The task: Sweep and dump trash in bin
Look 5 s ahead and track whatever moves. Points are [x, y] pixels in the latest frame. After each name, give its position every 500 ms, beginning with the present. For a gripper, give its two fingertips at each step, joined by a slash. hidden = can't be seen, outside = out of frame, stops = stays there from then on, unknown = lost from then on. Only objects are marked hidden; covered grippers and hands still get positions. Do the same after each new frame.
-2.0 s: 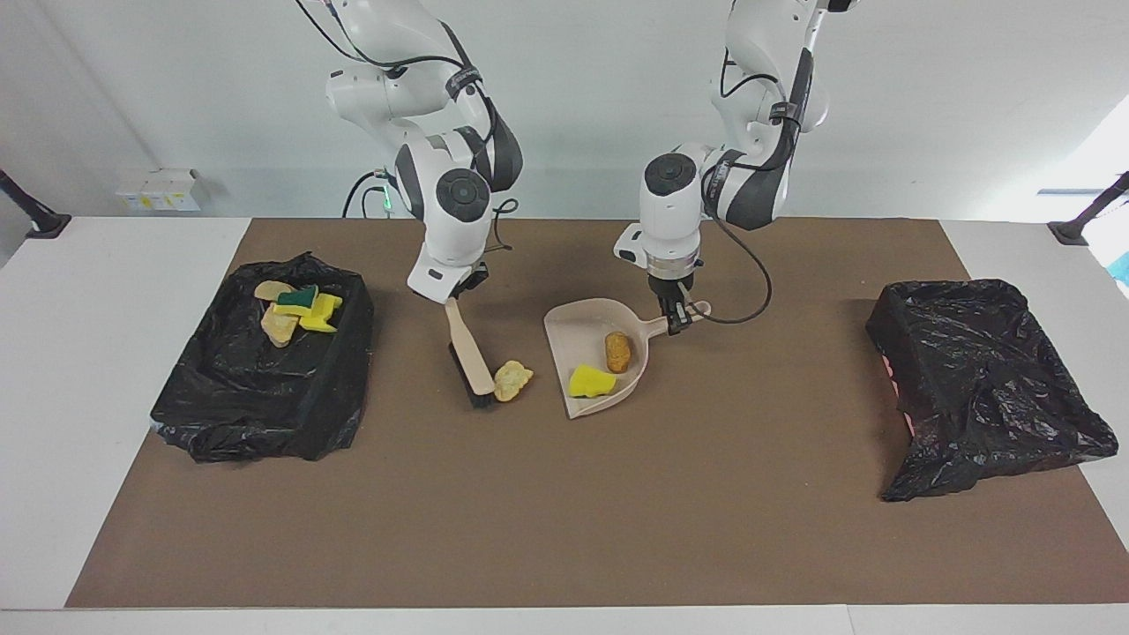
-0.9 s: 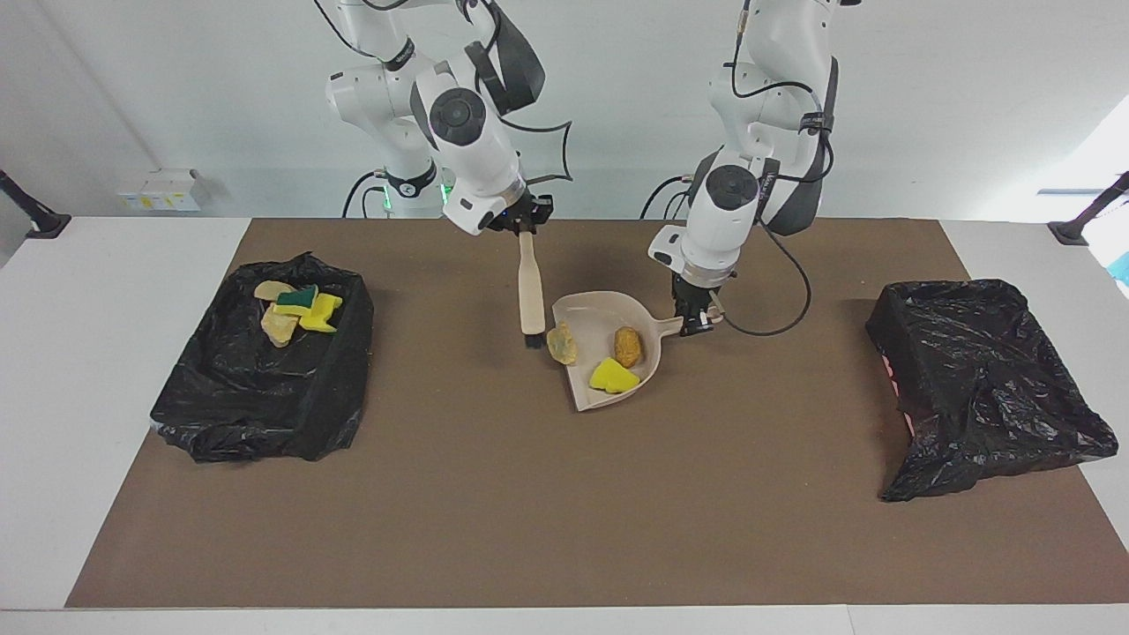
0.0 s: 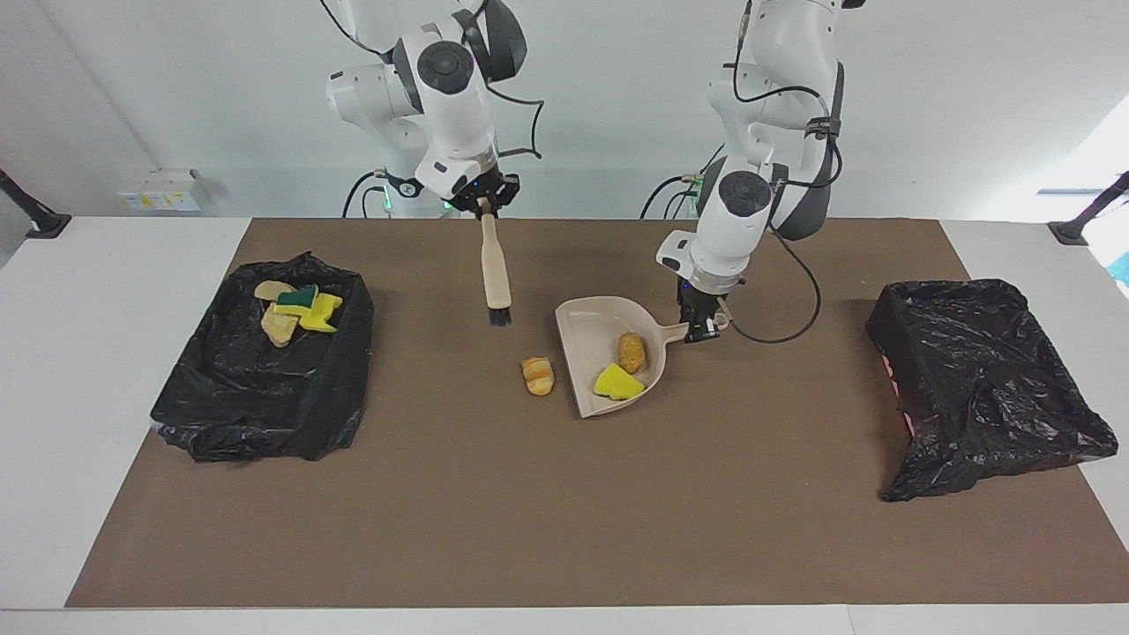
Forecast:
beige hand brush: [494, 268] [512, 342] [566, 326] [558, 296] [549, 261] [549, 256] [561, 267] stops
beige dustpan: [614, 351] [616, 347] [610, 346] [632, 353] [657, 362] [695, 358] [842, 342] [935, 323] [1016, 323] [1038, 322] [1058, 315]
pale bread piece: [536, 374] [542, 376] [593, 356] [618, 359] [648, 362] [682, 359] [830, 342] [921, 323] [1001, 325] [1005, 327] [961, 336]
brown bread roll: [632, 351] [633, 342] [624, 346] [651, 351] [681, 358] [718, 356] [867, 338] [960, 322] [1044, 315] [1046, 320] [988, 349]
yellow sponge piece: [617, 383] [623, 376] [614, 376] [638, 381] [666, 388] [702, 388] [856, 373] [951, 355] [1037, 351] [1047, 357] [1011, 378]
robot's left gripper: [695, 325]/[701, 338] [682, 309]/[688, 321] [672, 318]/[678, 330] [683, 329]/[689, 341] [733, 337]/[739, 350] [823, 331]/[831, 346] [931, 317]/[941, 333] [1051, 291]/[1063, 305] [1121, 277]/outside outside outside
robot's right gripper: [467, 263]/[480, 261] [490, 293]/[502, 290] [550, 273]/[561, 269] [553, 253]/[565, 249] [542, 208]/[555, 207] [545, 214]/[556, 213] [555, 223]/[566, 222] [554, 230]/[570, 229] [540, 244]/[583, 241] [499, 270]/[547, 270] [434, 270]/[486, 273]

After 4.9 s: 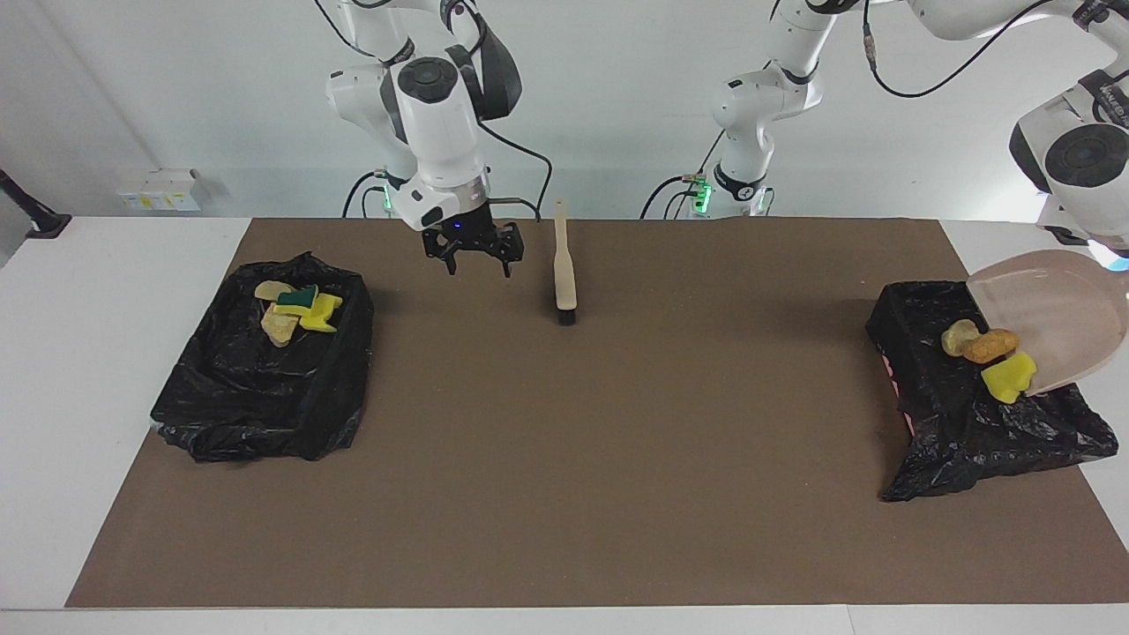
beige dustpan: [1055, 317] [1073, 303] [1059, 290] [931, 316] [861, 330] [779, 342] [710, 344] [643, 361] [605, 390] [576, 403] [581, 409]
robot's left gripper: outside outside [1125, 217]/outside [972, 251]/[988, 262] [864, 264]/[880, 273] [771, 269]/[788, 275] [697, 259]/[715, 264] [624, 307]/[641, 309] [603, 312]/[620, 314] [577, 329]/[593, 330] [573, 341]/[593, 341]
robot's right gripper: [452, 271]/[502, 274] [342, 249]/[397, 254] [253, 200]/[316, 204] [244, 191]/[310, 195] stops

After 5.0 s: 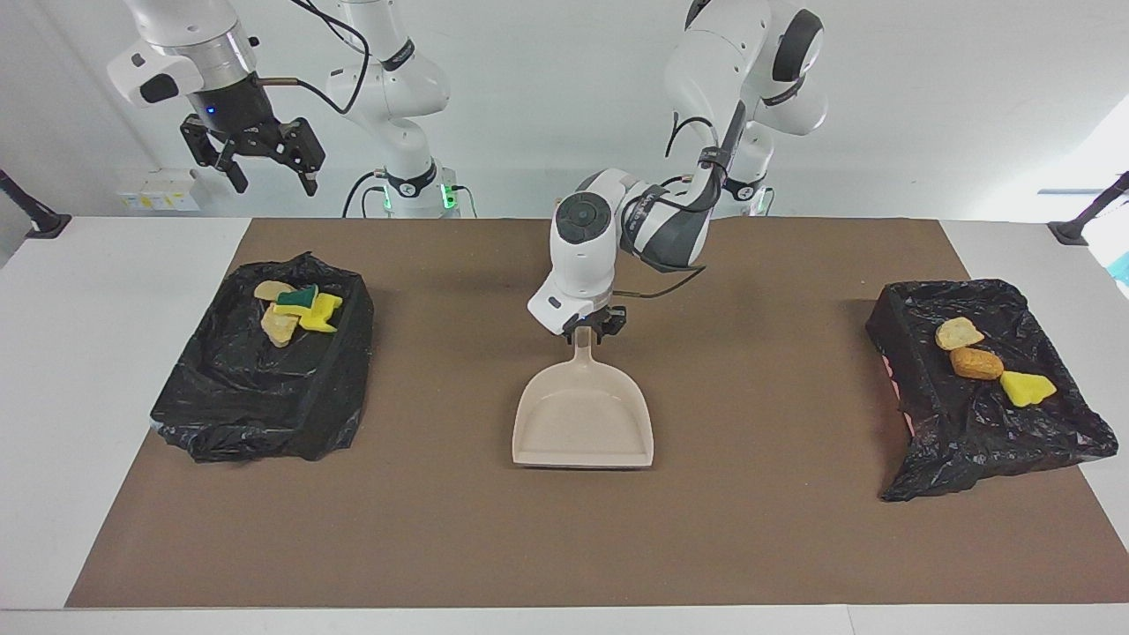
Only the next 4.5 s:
robot's left gripper: [572, 341]/[596, 341] [597, 344]/[648, 340] [692, 358]/[744, 350] [792, 349]/[848, 349] [857, 327]/[914, 332] [862, 285]/[921, 290] [872, 264]/[932, 268] stops

